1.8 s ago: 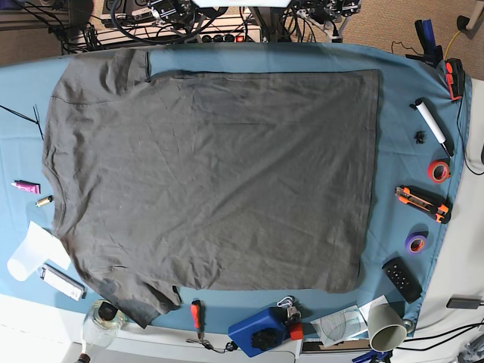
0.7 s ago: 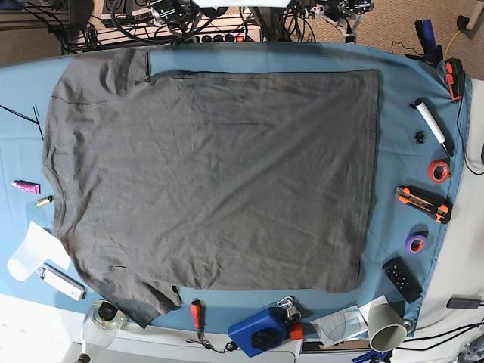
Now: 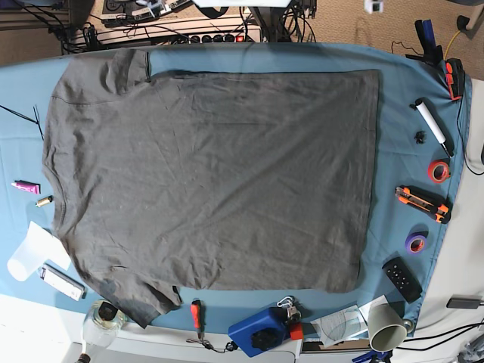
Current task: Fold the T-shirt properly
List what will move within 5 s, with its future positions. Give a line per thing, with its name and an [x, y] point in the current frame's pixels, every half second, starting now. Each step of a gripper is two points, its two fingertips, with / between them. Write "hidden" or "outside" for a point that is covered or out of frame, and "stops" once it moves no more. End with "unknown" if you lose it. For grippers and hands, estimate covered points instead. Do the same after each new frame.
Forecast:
robot's left gripper: outside outside outside outside outside outside [401, 20]/[388, 17] [400, 58]/[379, 55] [375, 80]/[351, 76] stops
robot's right gripper: outside outside outside [102, 11]/[95, 12] [92, 51]/[85, 54] [99, 42]/[79, 49] [98, 52]/[78, 57] [87, 62]/[69, 63] [55, 72]/[39, 71] [29, 70]/[20, 67] [70, 64]/[61, 61]

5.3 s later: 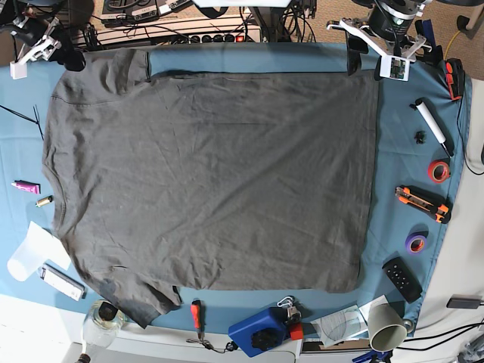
grey T-shirt: [207, 180] [207, 180] [207, 180] [207, 180] [207, 180] [207, 180] [207, 180] [207, 180] [206, 180] [203, 180] [198, 169]
robot's left gripper: [374, 80]/[351, 76] [374, 81]/[351, 77] [375, 88]/[351, 83] [375, 87]/[351, 83] [375, 88]/[351, 83] [375, 87]/[351, 84] [379, 93]/[354, 91] [379, 88]/[357, 89] [362, 92]/[359, 92] [350, 89]/[348, 89] [351, 73]/[350, 73]
robot's right gripper: [86, 61]/[78, 58] [86, 68]/[77, 65] [85, 67]/[75, 63] [76, 73]/[65, 68] [106, 70]/[99, 66] [108, 71]/[102, 67] [107, 72]/[102, 67] [108, 71]/[102, 67] [108, 71]/[102, 67] [106, 66]/[106, 65] [79, 57]/[78, 57]

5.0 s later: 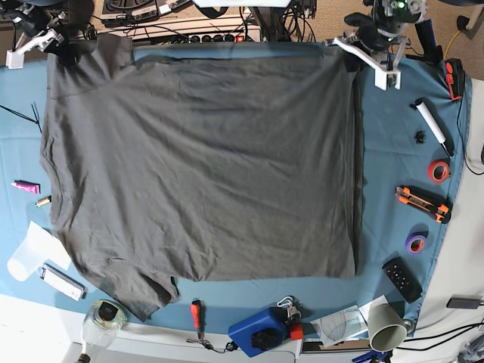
grey T-shirt: [198, 169] [196, 159] [196, 159] [197, 163] [197, 171] [197, 175] [197, 173] [198, 178] [200, 185] [200, 189] [200, 192]
robot's left gripper: [351, 73]/[350, 73] [362, 68]/[360, 68] [368, 76]/[366, 76] [373, 81]/[371, 81] [376, 93]/[374, 93] [377, 112]/[375, 112] [379, 88]/[377, 88] [379, 112]/[377, 112] [379, 140]/[377, 140] [356, 152]/[354, 151] [354, 174]/[352, 174]
robot's right gripper: [79, 57]/[78, 57] [73, 48]/[72, 47] [73, 52]/[72, 52] [54, 71]/[53, 71] [50, 88]/[49, 88] [39, 98]/[38, 98] [61, 91]/[60, 91] [57, 109]/[56, 109] [64, 135]/[63, 135] [67, 143]/[66, 143] [60, 146]/[59, 146]

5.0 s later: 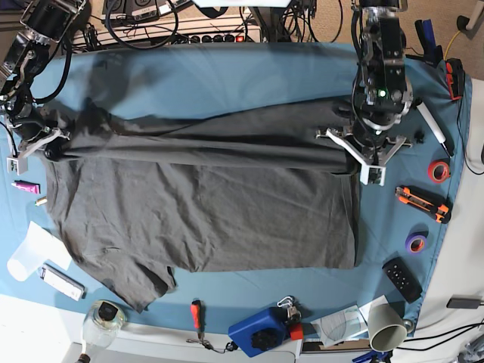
robot's left gripper: [354, 174]/[352, 174] [351, 178]/[349, 177] [351, 181]/[349, 181] [352, 187]/[350, 187] [357, 187]/[345, 186] [362, 199]/[349, 197] [365, 198]/[342, 196] [372, 189]/[347, 188] [375, 137]/[348, 137] [370, 131]/[343, 131] [369, 132]/[343, 131]
robot's right gripper: [60, 146]/[59, 146] [72, 152]/[71, 151] [69, 168]/[68, 167] [70, 173]/[69, 172] [81, 179]/[69, 177] [46, 203]/[36, 200] [42, 203]/[31, 200] [42, 201]/[31, 198] [37, 175]/[28, 170] [30, 130]/[23, 125] [48, 127]/[42, 119]

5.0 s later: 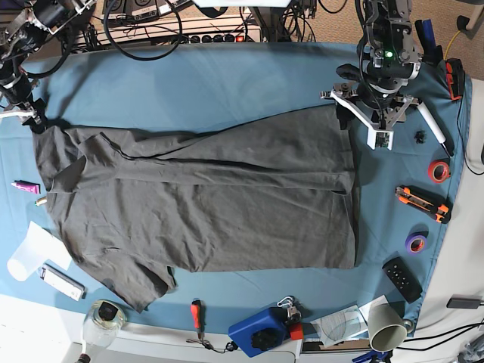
robot's left gripper: [369, 132]/[343, 131] [369, 132]/[343, 131] [370, 134]/[343, 133] [370, 134]/[343, 133] [370, 134]/[343, 133] [370, 134]/[343, 133] [370, 134]/[343, 133] [372, 145]/[345, 144] [345, 147]/[321, 147] [332, 160]/[329, 160] [332, 155]/[329, 155]
robot's right gripper: [48, 127]/[42, 119] [58, 130]/[53, 122] [46, 125]/[41, 117] [59, 140]/[53, 133] [65, 136]/[58, 130] [43, 131]/[35, 123] [52, 137]/[44, 128] [54, 142]/[46, 133] [55, 141]/[47, 133] [63, 145]/[58, 141] [55, 142]/[54, 141]

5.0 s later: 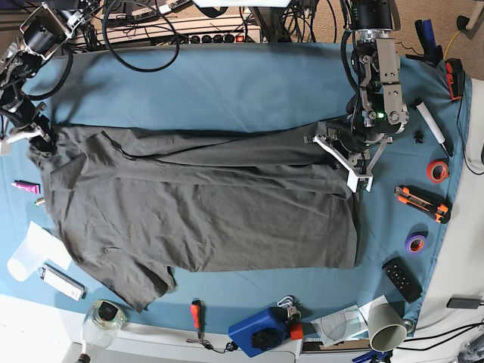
grey T-shirt: [197, 201] [192, 187] [190, 168] [189, 152] stops
robot's left gripper: [332, 155]/[329, 155] [337, 133]/[334, 133] [338, 106]/[335, 106] [341, 88]/[338, 88] [350, 92]/[336, 91] [365, 100]/[351, 98] [402, 113]/[386, 112] [380, 152]/[364, 151] [356, 161]/[340, 158] stops
robot's right gripper: [55, 142]/[54, 141] [42, 127]/[41, 127] [42, 108]/[41, 107] [33, 100]/[32, 99] [34, 104]/[29, 101] [18, 111]/[14, 107] [10, 123]/[6, 119] outside outside [27, 215]/[20, 211] [54, 211]/[47, 208]

